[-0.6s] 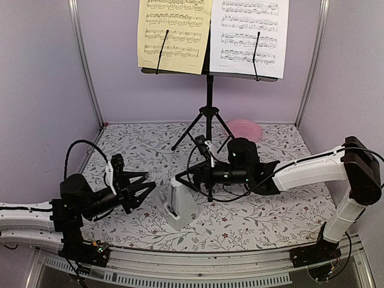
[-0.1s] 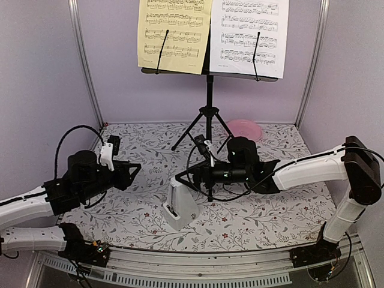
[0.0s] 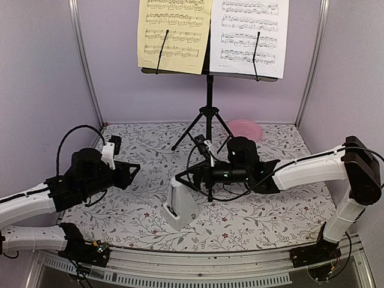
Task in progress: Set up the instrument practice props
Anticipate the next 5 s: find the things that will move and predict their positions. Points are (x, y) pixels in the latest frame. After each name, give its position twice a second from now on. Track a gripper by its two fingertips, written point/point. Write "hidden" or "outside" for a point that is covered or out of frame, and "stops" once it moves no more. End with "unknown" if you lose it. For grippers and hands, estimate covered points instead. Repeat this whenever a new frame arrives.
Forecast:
white metronome: (180, 206) (180, 206) (180, 206) (180, 206) (180, 206) (180, 206) (178, 204) (172, 197) (170, 192) stops
clear plastic metronome cover: (150, 179) (159, 180) (169, 181) (173, 181) (173, 181) (173, 181) (173, 181) (174, 182) (178, 182) stops
robot's left gripper: (130, 165)/(139, 167) (133, 176)/(141, 176) (145, 174)/(149, 175) (143, 168)/(153, 170) (146, 186)/(151, 192) (147, 190)/(155, 198) (149, 198)/(155, 203) (153, 201)/(157, 204) (154, 199)/(158, 203) (146, 190)/(151, 194) (150, 190)/(155, 194)
robot's right gripper: (178, 178)/(191, 172) (178, 179)/(191, 171) (177, 178)/(190, 171) (177, 178)/(189, 170) (177, 179)/(190, 170) (189, 185)/(200, 176) (193, 211)/(200, 208) (184, 194)/(191, 192) (181, 187)/(191, 183) (179, 187)/(188, 177) (166, 182)/(177, 172)

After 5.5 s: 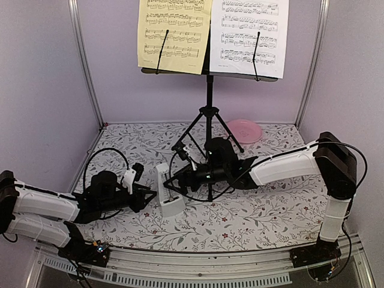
robot's left gripper: (151, 190)/(156, 193) (151, 190)/(156, 193) (150, 189)/(156, 193) (150, 189)/(156, 193) (151, 190)/(156, 194) (151, 190)/(156, 194) (151, 190)/(156, 194) (151, 190)/(157, 193) (152, 189)/(157, 193) (140, 178)/(146, 181) (126, 162)/(137, 164)
robot's right gripper: (164, 185)/(175, 177) (164, 181)/(173, 175) (166, 181)/(173, 176) (167, 185)/(177, 179) (165, 185)/(178, 177) (167, 176)/(182, 168) (178, 176)/(194, 169) (187, 175)/(203, 168) (201, 160)/(217, 154) (222, 153)/(238, 149) (231, 155)/(247, 150)

